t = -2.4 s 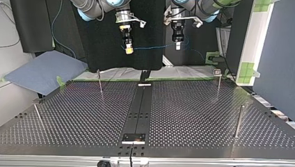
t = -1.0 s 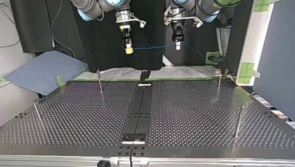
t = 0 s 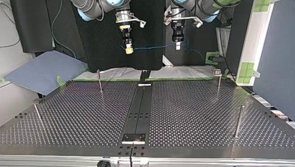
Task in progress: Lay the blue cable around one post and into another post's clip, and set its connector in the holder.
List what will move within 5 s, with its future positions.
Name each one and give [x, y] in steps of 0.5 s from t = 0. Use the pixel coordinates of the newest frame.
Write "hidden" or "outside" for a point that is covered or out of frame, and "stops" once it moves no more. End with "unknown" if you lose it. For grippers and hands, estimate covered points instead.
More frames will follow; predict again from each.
robot's left gripper: [178, 49] [178, 49] [178, 49] [178, 49] [178, 49] [178, 49] [178, 46] [178, 46] [178, 46] [181, 46] [188, 51]
robot's right gripper: [130, 51] [130, 51] [130, 51] [130, 51] [130, 51] [130, 51] [130, 51] [130, 50] [128, 43] [127, 43] [124, 48]

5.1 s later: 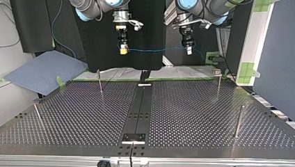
blue cable: [164, 49] [169, 58] [175, 60] [184, 66] [196, 74] [206, 84] [215, 94] [223, 105] [228, 110] [226, 113] [219, 115]
robot's left gripper: [189, 53] [195, 62] [207, 63] [219, 71] [235, 81] [252, 94] [265, 107] [281, 119] [292, 128] [279, 129] [266, 130]
robot's right gripper: [124, 50] [128, 60] [130, 63] [138, 67] [147, 72] [151, 80] [155, 88] [157, 102] [159, 110] [158, 110] [155, 111]

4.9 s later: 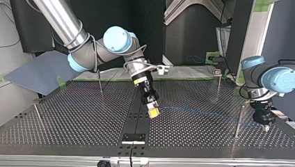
blue cable: [220, 114] [213, 117] [208, 114] [205, 114] [201, 114] [196, 114] [190, 110] [186, 108] [182, 105] [180, 100] [180, 95]
robot's left gripper: [266, 130] [257, 126] [249, 125] [243, 124] [243, 120] [241, 117] [239, 115] [238, 115] [237, 115] stops
robot's right gripper: [155, 112] [150, 112] [147, 108] [145, 99] [134, 95] [121, 91] [109, 85] [95, 77] [84, 72] [79, 63] [77, 55]

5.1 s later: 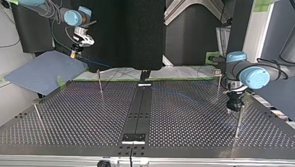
blue cable: [180, 95] [177, 98] [177, 99] [180, 95] [183, 93] [184, 92] [184, 92] [185, 93] stops
robot's left gripper: [235, 115] [235, 115] [235, 115] [235, 115] [236, 115] [236, 115] [237, 111] [241, 99] [247, 101] [270, 112] [278, 121]
robot's right gripper: [76, 56] [69, 60] [63, 56] [71, 61] [82, 65] [84, 65] stops

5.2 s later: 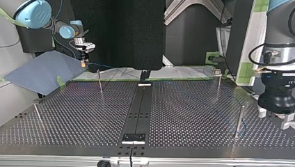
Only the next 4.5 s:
robot's left gripper: [273, 121] [250, 97] [251, 92] [246, 90] [250, 88] [250, 87] [250, 87] [250, 87] [250, 91] [234, 90]

